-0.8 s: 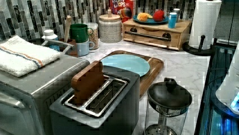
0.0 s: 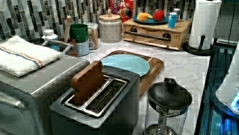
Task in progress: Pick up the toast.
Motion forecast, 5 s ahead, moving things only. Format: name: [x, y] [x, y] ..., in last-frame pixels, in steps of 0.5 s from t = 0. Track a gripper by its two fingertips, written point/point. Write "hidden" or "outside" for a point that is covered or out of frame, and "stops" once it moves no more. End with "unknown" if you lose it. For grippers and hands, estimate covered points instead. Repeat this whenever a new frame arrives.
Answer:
brown toast slice: [89, 90] [89, 90] [89, 90] [89, 90] [89, 90] [89, 90] [89, 90] [89, 90] [87, 90] [90, 89] [85, 71]
black gripper with blue fingers: outside outside [99, 28]/[103, 28] [93, 31]/[101, 32] [70, 30]/[98, 34] [64, 38]/[96, 43] [69, 54]/[98, 59] [70, 69]/[97, 75] [75, 75]/[90, 80] [84, 76]/[93, 81] [81, 58]/[89, 62]

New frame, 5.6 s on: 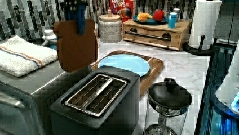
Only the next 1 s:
brown toast slice: [77, 45] [83, 17] [99, 0]

